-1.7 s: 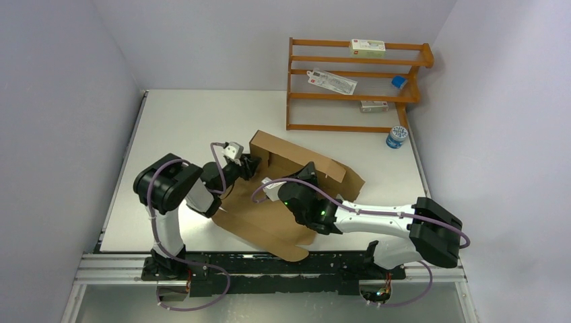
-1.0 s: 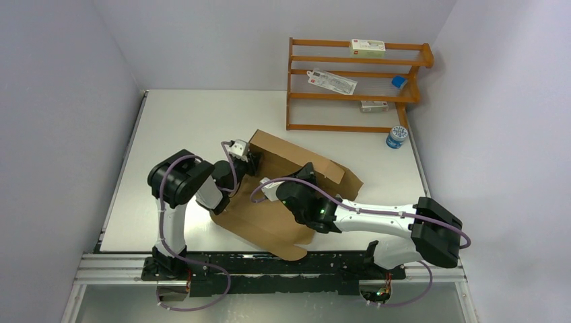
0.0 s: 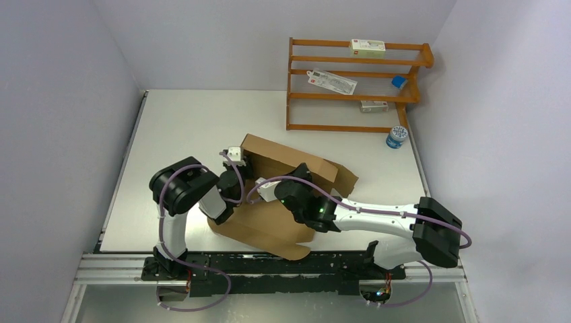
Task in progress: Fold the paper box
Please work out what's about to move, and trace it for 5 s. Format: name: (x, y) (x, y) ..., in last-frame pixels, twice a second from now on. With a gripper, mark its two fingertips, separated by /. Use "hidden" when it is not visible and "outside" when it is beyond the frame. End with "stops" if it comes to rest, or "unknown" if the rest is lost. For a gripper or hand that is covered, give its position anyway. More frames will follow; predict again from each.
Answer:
robot's left gripper: (246, 154)/(250, 154) (240, 156)/(250, 156) (238, 151)/(250, 152) (241, 151)/(247, 152) (233, 151)/(240, 150) (229, 151)/(237, 149) (222, 164)/(237, 163) (220, 155)/(236, 156) (219, 162)/(237, 164) (224, 159)/(240, 161) (235, 156)/(244, 158)
robot's right gripper: (302, 165)/(302, 164) (301, 166)/(301, 166) (301, 166)/(301, 166) (299, 166)/(299, 166) (294, 166)/(294, 166) (292, 166)/(292, 165) (293, 166)/(293, 164) (293, 174)/(295, 161) (296, 175)/(312, 153) (330, 161)/(354, 150) (318, 167)/(341, 158)

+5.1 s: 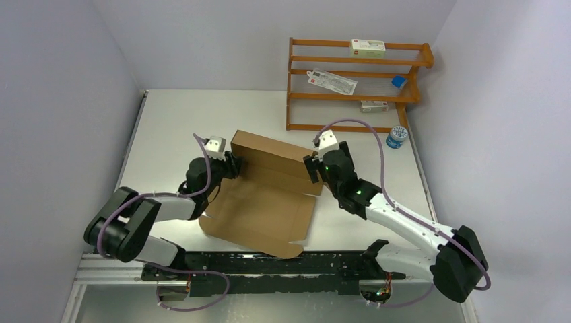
robot's left gripper: (235, 155)/(243, 157) (221, 162)/(230, 163) (222, 166)/(232, 166) (222, 168)/(233, 169) (222, 170)/(233, 170) (223, 170)/(232, 170) (225, 170)/(231, 170) (225, 169)/(232, 170) (223, 167)/(231, 168) (215, 164)/(229, 165) (208, 156)/(225, 156)
robot's right gripper: (314, 164)/(337, 155) (307, 150)/(331, 142) (313, 162)/(338, 157) (311, 184)/(327, 185) (308, 178)/(319, 181) (308, 178)/(311, 179) (295, 178)/(298, 177) (297, 170)/(307, 167) (321, 160)/(338, 157) (324, 154)/(347, 151) (323, 150)/(345, 148)

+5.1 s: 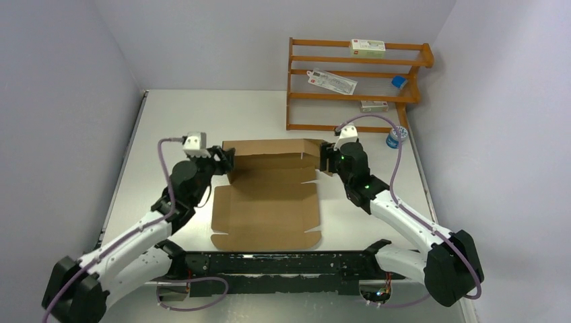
brown cardboard box: (269, 194) (264, 195) (260, 196) (257, 197) (254, 198) (250, 197) (248, 196) (246, 192) (241, 185) (238, 182) (235, 179)
robot's left gripper: (216, 147)/(233, 148) (224, 140)/(243, 140) (237, 139)/(255, 142) (276, 144)/(296, 153) (279, 145)/(298, 154) (275, 145)/(289, 152) (277, 147)/(289, 153) (276, 148)/(289, 154) (271, 166)/(287, 176) (266, 188)/(283, 200) (270, 182)/(287, 191)
robot's right gripper: (322, 153)/(341, 150) (321, 161)/(323, 160) (319, 164)/(320, 164) (317, 165)/(318, 164) (316, 165)/(317, 165) (312, 168)/(315, 167) (301, 164)/(312, 157) (301, 160)/(302, 159) (302, 160)/(302, 160) (297, 161)/(298, 161) (295, 163)/(295, 163)

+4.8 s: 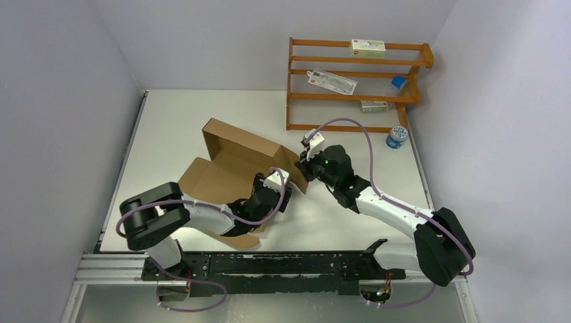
brown cardboard box: (236, 181) (233, 176) (236, 156) (234, 162) (233, 169) (238, 181) (237, 181) (237, 181) (243, 184) (253, 196) (252, 198)
robot's left gripper: (269, 181)/(287, 190) (270, 179)/(283, 183) (264, 178)/(276, 179) (263, 171)/(276, 172) (264, 179)/(273, 179) (281, 188)/(288, 189) (279, 193)/(286, 194) (250, 178)/(261, 178) (255, 183)/(263, 183) (265, 195)/(272, 195) (264, 197)/(272, 198)
robot's right gripper: (295, 162)/(296, 162) (293, 164)/(294, 164) (292, 165)/(293, 165) (290, 167)/(291, 167) (293, 162)/(293, 161) (294, 158)/(294, 158) (289, 154)/(290, 154) (286, 155)/(286, 155) (286, 155)/(286, 155) (286, 160)/(291, 159) (285, 168)/(291, 166)

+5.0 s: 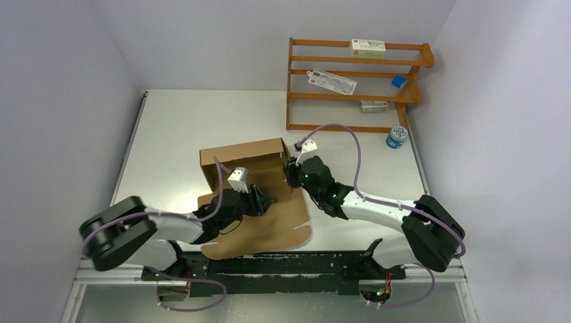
brown cardboard box: (252, 198) (249, 199) (245, 201) (241, 203) (238, 204) (238, 204) (238, 204) (237, 204) (237, 205) (244, 207) (251, 207)
robot's left gripper: (264, 197)/(273, 198) (263, 158)/(278, 163) (247, 133)/(266, 138) (251, 136)/(269, 143) (250, 140)/(267, 146) (240, 134)/(259, 139) (233, 141)/(253, 143) (238, 143)/(256, 146) (243, 144)/(260, 147) (248, 145)/(264, 148) (255, 144)/(270, 148)
robot's right gripper: (284, 168)/(290, 166) (284, 171)/(290, 169) (283, 172)/(288, 170) (278, 176)/(283, 173) (269, 181)/(278, 173) (282, 166)/(292, 156) (290, 161)/(300, 152) (270, 181)/(280, 170) (265, 177)/(272, 168) (266, 168)/(271, 165) (268, 162)/(271, 160)

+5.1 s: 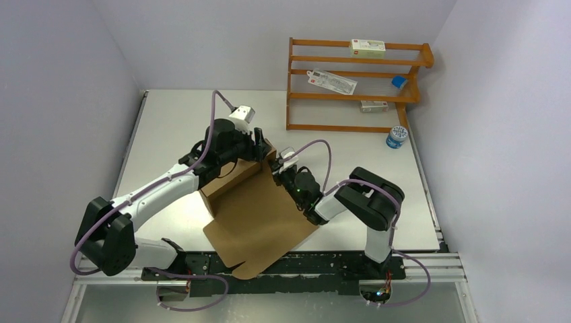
brown cardboard box: (253, 207) (255, 204) (257, 201) (258, 198) (256, 195) (256, 192) stops
robot's left gripper: (256, 144)/(271, 148) (258, 142)/(273, 147) (260, 141)/(274, 145) (244, 146)/(262, 150) (239, 141)/(258, 144) (230, 127)/(247, 127) (240, 132)/(252, 132) (243, 134)/(254, 134) stops
robot's right gripper: (268, 160)/(272, 158) (273, 156)/(273, 155) (272, 154)/(275, 153) (265, 156)/(273, 152) (259, 157)/(268, 151) (259, 155)/(268, 146) (255, 156)/(261, 147) (269, 151)/(274, 140) (258, 149)/(266, 138) (263, 143)/(271, 138) (265, 146)/(266, 146)

